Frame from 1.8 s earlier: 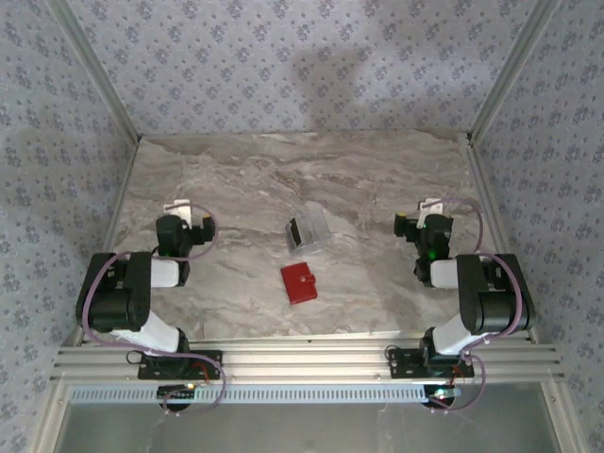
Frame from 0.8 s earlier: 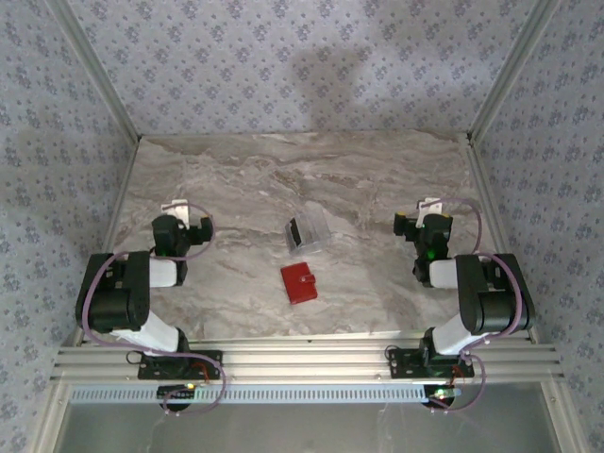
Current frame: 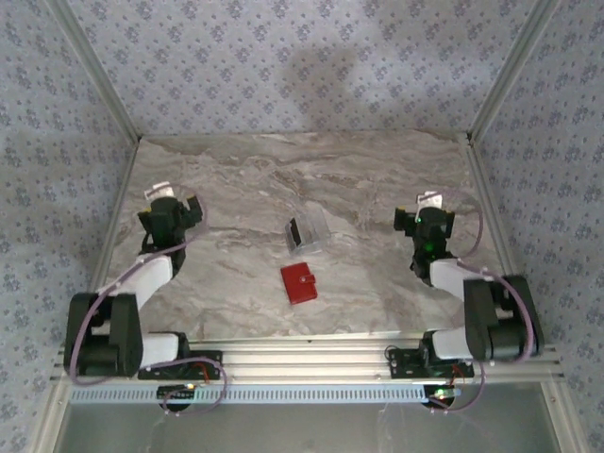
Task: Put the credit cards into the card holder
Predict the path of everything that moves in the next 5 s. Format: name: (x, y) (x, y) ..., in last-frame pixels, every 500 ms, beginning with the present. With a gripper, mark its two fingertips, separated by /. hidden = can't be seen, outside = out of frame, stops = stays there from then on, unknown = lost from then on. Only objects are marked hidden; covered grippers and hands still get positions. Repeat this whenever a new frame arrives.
robot's left gripper: (153, 210)/(187, 199) (171, 226)/(194, 207) (257, 258)/(260, 257) (286, 264)/(286, 264) (291, 268)/(291, 268) (289, 273)/(289, 273) (286, 273)/(286, 273) stops
robot's right gripper: (405, 208)/(439, 212) (426, 196)/(453, 217) (370, 240)/(377, 241) (316, 265)/(324, 263) (302, 274)/(310, 271) (297, 277)/(307, 273) (294, 278)/(309, 272) (294, 284)/(309, 275) (295, 289)/(309, 281) (296, 281)/(304, 277) (303, 276)/(303, 275)

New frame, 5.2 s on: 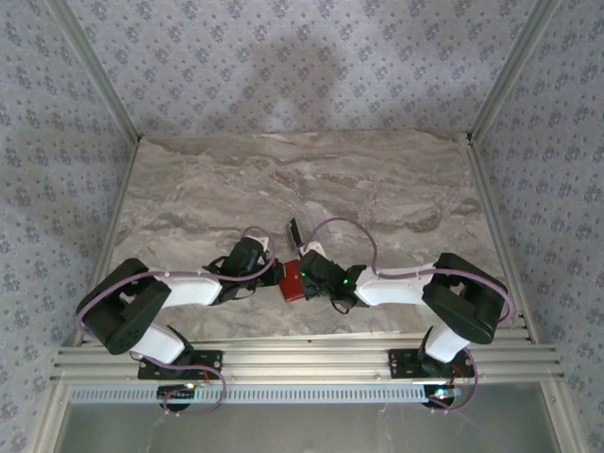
red card holder: (294, 280) (297, 281) (317, 287) stops
robot's left gripper: (283, 271)/(283, 271) (285, 273)/(285, 273) (300, 281)/(300, 281) (300, 281)/(300, 281) (300, 281)/(300, 281) (301, 281)/(301, 281) (301, 280)/(301, 280) stops
robot's right gripper: (308, 276)/(309, 276) (322, 276)/(323, 275) (349, 274)/(361, 275) (306, 280)/(319, 276) (315, 278)/(330, 275) (318, 279)/(327, 277) (316, 278)/(326, 275) (314, 278)/(326, 274) (316, 279)/(327, 275) (327, 277)/(327, 277) (322, 280)/(326, 279)

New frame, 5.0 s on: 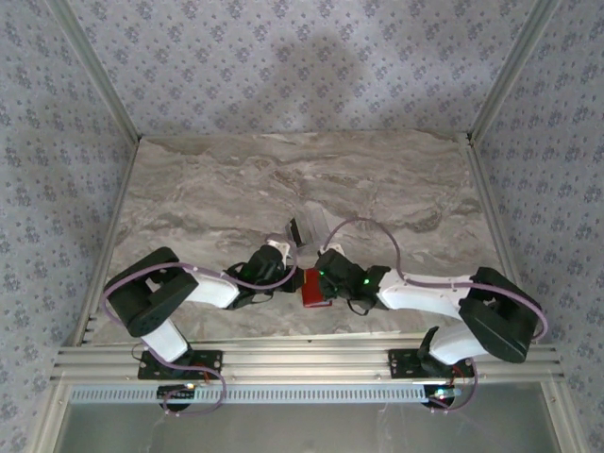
red card holder: (317, 287) (311, 286) (311, 289) (308, 290) (308, 287) (310, 286) (311, 291) (308, 288) (305, 288) (300, 287) (296, 284)
robot's left gripper: (304, 277)/(304, 277) (303, 273)/(303, 273) (301, 273)/(301, 273) (288, 293)/(288, 293) (291, 296)/(291, 296) (298, 293)/(298, 293) (299, 291)/(299, 291) (292, 287)/(292, 287) (267, 285)/(269, 285) (259, 282)/(264, 281) (259, 262)/(271, 260)
robot's right gripper: (323, 280)/(327, 279) (313, 284)/(320, 283) (315, 284)/(319, 283) (316, 278)/(318, 278) (307, 275)/(313, 275) (297, 273)/(304, 272) (298, 292)/(304, 291) (318, 283)/(320, 282) (295, 297)/(311, 289) (277, 305)/(302, 290) (268, 306)/(294, 287)

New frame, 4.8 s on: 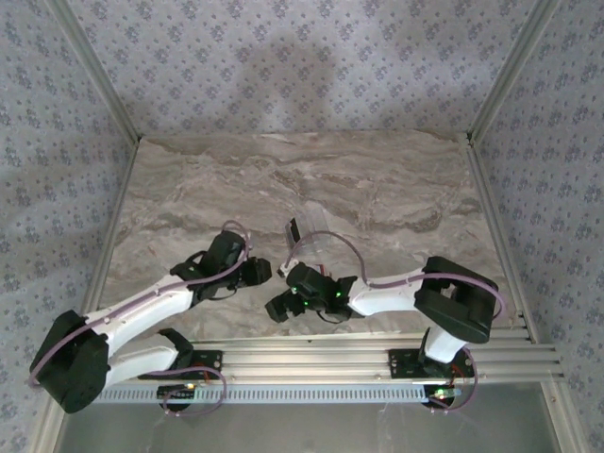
red card holder: (297, 285) (295, 282) (293, 281) (293, 280) (295, 281) (298, 283) (305, 284) (317, 283) (324, 283) (322, 284) (313, 285)
robot's left gripper: (261, 271)/(269, 270) (262, 257)/(274, 254) (276, 257)/(279, 256) (276, 266)/(276, 266) (275, 271)/(275, 271) (269, 284)/(269, 284) (278, 284)/(278, 284) (278, 282)/(278, 282) (295, 265)/(296, 265) (310, 281)/(311, 282) (296, 284)/(296, 284)
robot's right gripper: (271, 306)/(297, 289) (263, 303)/(290, 284) (263, 304)/(290, 284) (264, 306)/(290, 285) (266, 307)/(290, 287) (267, 299)/(292, 285) (284, 299)/(310, 288) (300, 284)/(326, 274) (322, 271)/(337, 268) (336, 273)/(348, 271) (325, 274)/(338, 271)

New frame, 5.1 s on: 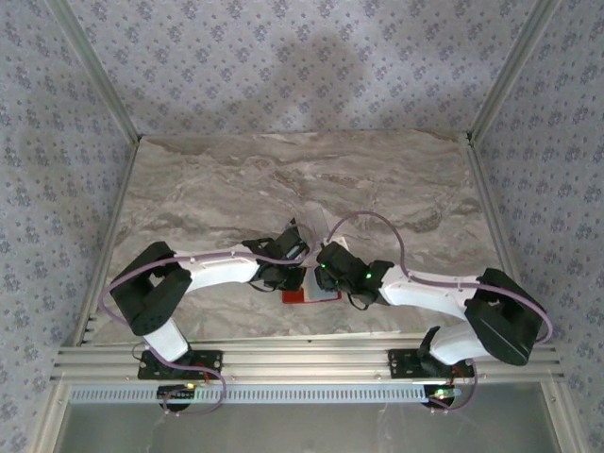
robot's left gripper: (296, 284)/(296, 284) (295, 285)/(295, 285) (295, 285)/(295, 285) (295, 285)/(295, 285) (296, 285)/(296, 285) (296, 285)/(296, 285) (297, 285)/(297, 285) (297, 285)/(297, 285) (297, 285)/(297, 285) (297, 289)/(297, 289) (284, 280)/(285, 279)
robot's right gripper: (321, 273)/(334, 269) (317, 271)/(328, 268) (317, 272)/(329, 268) (317, 273)/(330, 268) (317, 272)/(327, 270) (317, 274)/(319, 274) (311, 284)/(322, 282) (306, 298)/(322, 294) (304, 293)/(321, 289) (299, 287)/(315, 282) (294, 288)/(311, 283)

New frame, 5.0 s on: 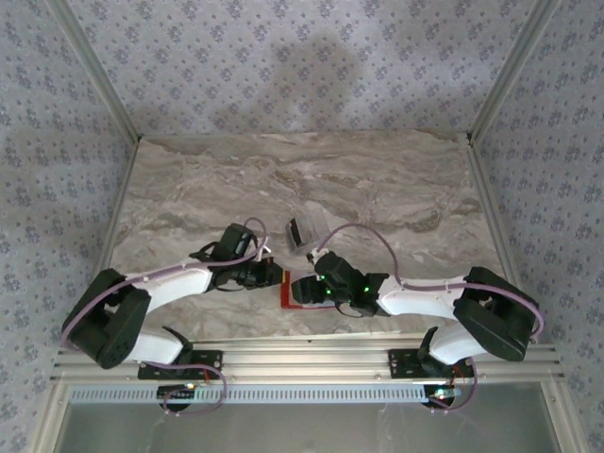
robot's left gripper: (284, 279)/(285, 279) (275, 275)/(278, 273) (282, 273)/(286, 272) (295, 277)/(298, 276) (292, 285)/(295, 285) stops
robot's right gripper: (294, 288)/(311, 283) (286, 292)/(302, 285) (280, 294)/(295, 287) (303, 264)/(318, 260) (301, 236)/(316, 233) (288, 228)/(304, 224) (291, 232)/(306, 229) (286, 233)/(301, 230) (286, 232)/(296, 231) (295, 233)/(301, 233) (313, 239)/(321, 238)

